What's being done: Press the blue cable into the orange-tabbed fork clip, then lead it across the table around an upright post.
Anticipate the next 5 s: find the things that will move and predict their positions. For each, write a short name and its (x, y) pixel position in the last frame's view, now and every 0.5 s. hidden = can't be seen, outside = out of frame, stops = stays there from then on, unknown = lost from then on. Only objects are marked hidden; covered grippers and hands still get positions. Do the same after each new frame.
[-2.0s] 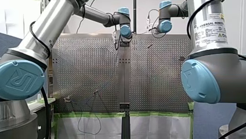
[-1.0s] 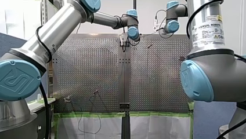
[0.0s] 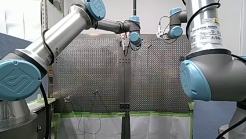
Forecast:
blue cable: (105, 89) (106, 90) (107, 90) (109, 91) (109, 91) (109, 91) (111, 85) (115, 79) (120, 75) (122, 73) (125, 71)
robot's left gripper: (139, 43) (139, 50) (138, 54) (138, 55) (136, 56) (135, 56) (135, 56) (136, 58) stops
robot's right gripper: (167, 36) (169, 40) (170, 42) (173, 47) (169, 53) (169, 60) (171, 72) (179, 83) (185, 88) (185, 94) (186, 100)

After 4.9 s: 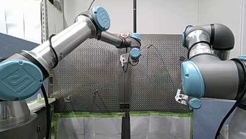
robot's left gripper: (135, 59) (134, 59) (134, 60) (134, 59) (134, 57) (137, 57) (138, 59) (137, 58) (139, 53) (142, 47) (143, 42)
robot's right gripper: (186, 99) (187, 108) (188, 112) (189, 111) (187, 111) (187, 112) (186, 112) stops

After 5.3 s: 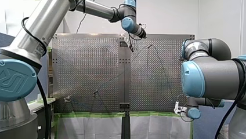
robot's left gripper: (144, 35) (144, 41) (142, 43) (143, 42) (143, 42) (142, 42) (143, 41) (144, 40) (142, 42) stops

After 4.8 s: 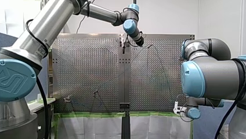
robot's left gripper: (142, 43) (137, 38) (130, 31) (126, 22) (125, 26) (125, 33) (123, 43) (119, 57) (114, 69) (112, 72) (108, 80)

